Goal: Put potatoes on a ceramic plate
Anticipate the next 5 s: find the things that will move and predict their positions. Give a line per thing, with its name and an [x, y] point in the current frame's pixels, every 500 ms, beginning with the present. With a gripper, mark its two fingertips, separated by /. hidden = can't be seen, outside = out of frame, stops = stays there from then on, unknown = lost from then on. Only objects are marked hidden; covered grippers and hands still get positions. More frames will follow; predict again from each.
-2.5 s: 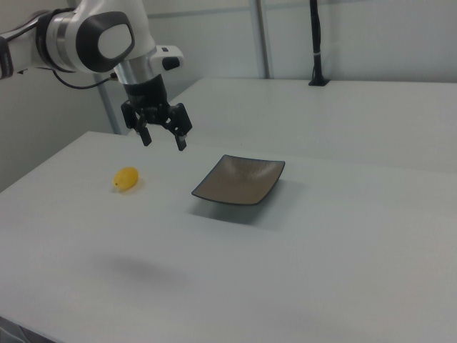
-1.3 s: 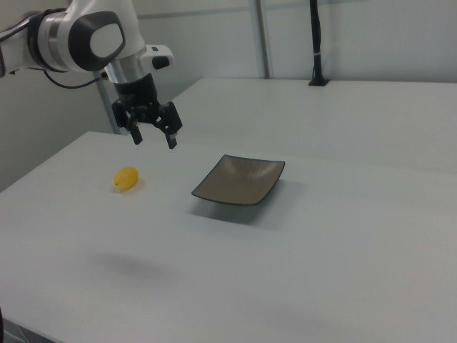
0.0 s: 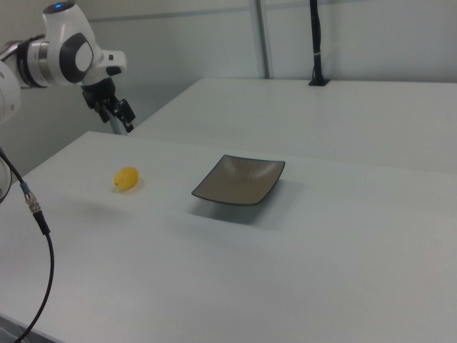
yellow potato: [126, 179] [126, 179] [126, 179] [126, 179] [126, 179] [125, 179] [124, 174] [118, 154] [113, 134] [116, 119] [144, 119]
gripper: [130, 131]/[109, 122] [122, 139]/[100, 131] [125, 155]/[105, 147] [130, 165]/[110, 158] [135, 177]/[115, 171] [136, 183]/[119, 178] [134, 183]/[121, 179] [131, 172]/[118, 168] [124, 143]/[111, 139] [125, 122]/[109, 118] [151, 125]/[131, 122]

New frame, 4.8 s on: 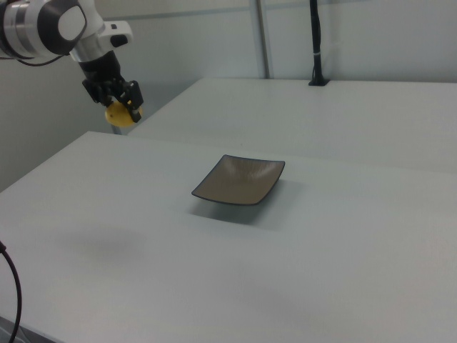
yellow potato: [124, 114] [167, 125] [210, 136] [232, 157] [237, 171] [239, 177] [241, 180] [239, 179] stops
gripper: [137, 120]/[118, 117] [172, 132]/[150, 130] [225, 139]/[203, 138] [248, 161]/[228, 160] [248, 173]/[230, 169] [250, 180]/[232, 176] [253, 176]/[227, 171] [239, 155]/[212, 151] [206, 126]/[175, 121] [160, 132]/[129, 123] [164, 139]/[132, 131]

